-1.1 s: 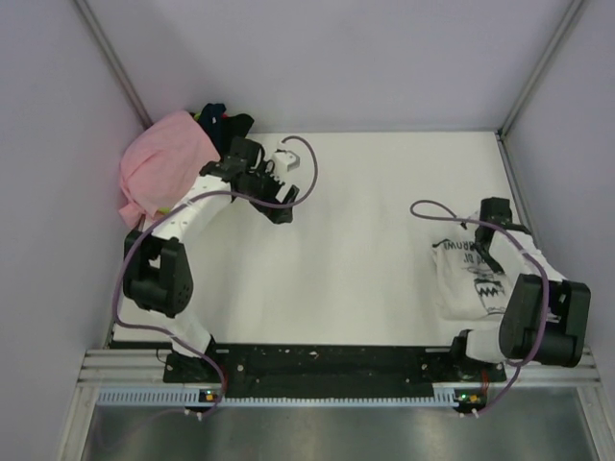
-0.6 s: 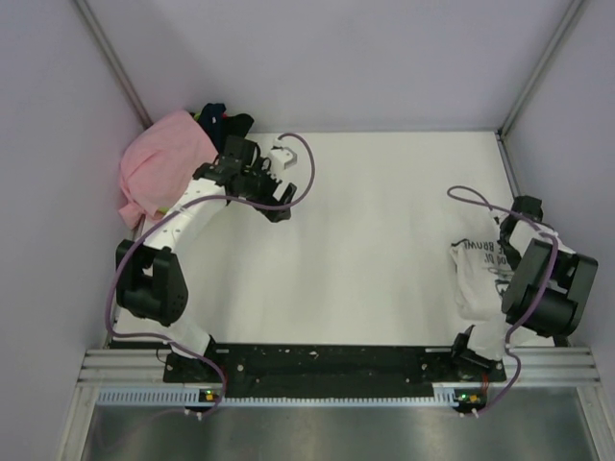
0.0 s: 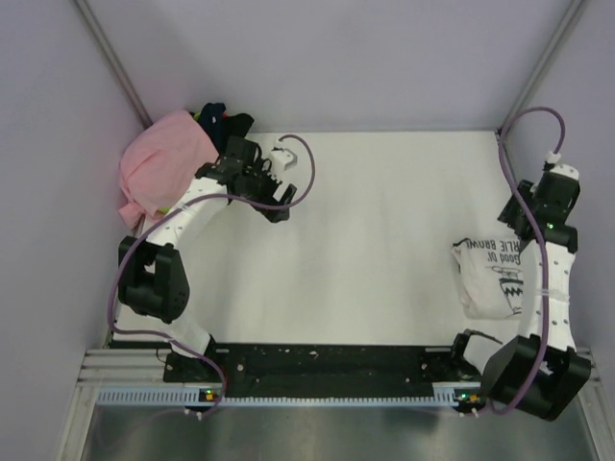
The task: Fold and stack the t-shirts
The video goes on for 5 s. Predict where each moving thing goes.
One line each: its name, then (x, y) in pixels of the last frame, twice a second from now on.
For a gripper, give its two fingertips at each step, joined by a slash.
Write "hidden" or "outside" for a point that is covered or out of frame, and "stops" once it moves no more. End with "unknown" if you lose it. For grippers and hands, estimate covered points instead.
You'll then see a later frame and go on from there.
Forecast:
white printed t-shirt: (496, 279) (494, 274) (491, 267) (488, 263) (484, 258) stops
robot's left gripper: (269, 199)/(289, 217) (268, 199)/(288, 218) (267, 204)/(287, 222) (268, 204)/(287, 222) (268, 205)/(287, 223) (268, 205)/(287, 223) (268, 205)/(287, 223) (268, 205)/(287, 223) (263, 212)/(282, 231) (214, 212)/(244, 220) (212, 233)/(242, 238)
robot's right gripper: (508, 215)/(522, 221) (457, 259)/(457, 260) (453, 237)/(455, 239) (457, 215)/(473, 218) (445, 228)/(446, 228) (433, 228)/(447, 224) (451, 217)/(451, 217) (447, 271)/(448, 271) (441, 239)/(472, 250) (410, 224)/(443, 220) (406, 231)/(438, 224)

